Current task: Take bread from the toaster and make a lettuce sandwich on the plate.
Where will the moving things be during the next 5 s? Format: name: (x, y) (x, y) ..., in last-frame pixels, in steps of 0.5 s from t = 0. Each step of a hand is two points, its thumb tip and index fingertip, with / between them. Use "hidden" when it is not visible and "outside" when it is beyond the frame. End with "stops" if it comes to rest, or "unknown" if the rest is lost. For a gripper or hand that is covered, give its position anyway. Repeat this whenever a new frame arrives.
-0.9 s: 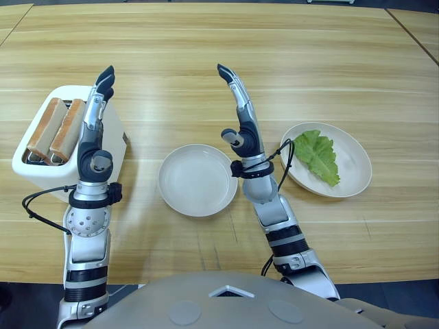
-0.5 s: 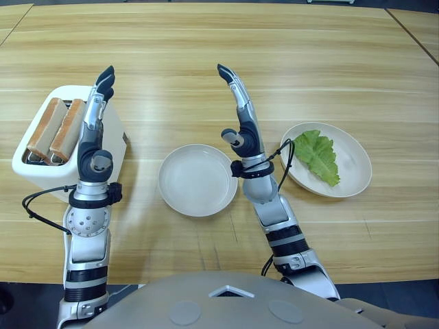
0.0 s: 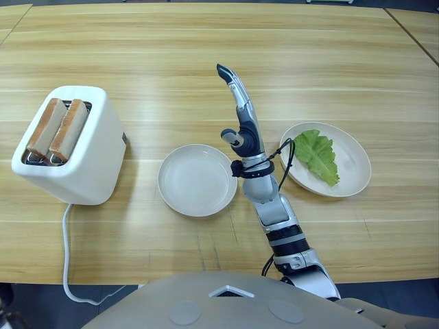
slice of white bread: (51, 132) (52, 131) (51, 129) (49, 126) (52, 100) (145, 146) (202, 178) (202, 182) stops
green lettuce leaf: (317, 156) (317, 156) (317, 156) (317, 156) (317, 156) (317, 156) (317, 156) (317, 156) (313, 151) (302, 140) (280, 126)
left robot hand: outside outside (52, 146)/(30, 115) (51, 133)/(34, 115) (40, 95)/(26, 87) (139, 136)/(130, 124) (199, 166)/(194, 151) (190, 161)/(188, 138) (177, 148)/(176, 116) (173, 145)/(173, 112) (161, 134)/(160, 91)
right robot hand: (222, 134)/(217, 64) (223, 135)/(218, 65) (223, 136)/(219, 67) (223, 137)/(218, 68) (232, 132)/(231, 64) (274, 115)/(287, 47) (295, 115)/(316, 67) (296, 139)/(316, 111) (304, 149)/(317, 122) (306, 143)/(310, 123) (294, 133)/(290, 117)

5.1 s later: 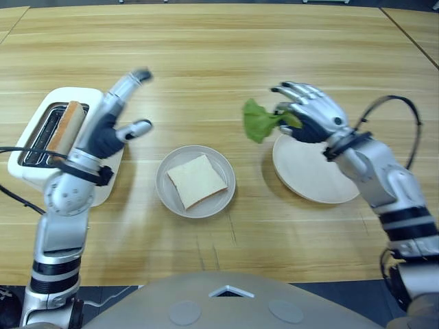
slice of white bread: (198, 182) (198, 182) (198, 182) (198, 182) (198, 182) (198, 182) (198, 182) (198, 180) (197, 178) (196, 176) (204, 140)
slice of white bread: (71, 133) (71, 133) (69, 131) (69, 125) (65, 104) (98, 62) (183, 152) (199, 171) (199, 172) (198, 173) (206, 136)
green lettuce leaf: (266, 121) (197, 172) (197, 178) (197, 178) (197, 178) (197, 178) (197, 178) (196, 177) (195, 176) (193, 174) (204, 136)
small round grey plate: (198, 182) (198, 182) (198, 182) (198, 182) (198, 182) (198, 182) (198, 182) (196, 180) (195, 179) (193, 178) (202, 138)
left robot hand: (152, 125)/(150, 74) (79, 108)/(55, 61) (88, 138)/(60, 110) (79, 129)/(56, 111) (62, 101)/(45, 84) (80, 59)/(63, 38) (174, 141)/(168, 127) (183, 185)/(182, 175) (172, 218)/(173, 213) (160, 252)/(163, 250) (189, 178)/(191, 173)
right robot hand: (281, 127)/(276, 110) (211, 173)/(199, 158) (203, 196)/(183, 159) (203, 194)/(183, 154) (207, 184)/(188, 142) (257, 143)/(252, 98) (267, 132)/(270, 87) (264, 161)/(266, 129) (257, 201)/(256, 184) (250, 241)/(247, 239) (210, 188)/(208, 182)

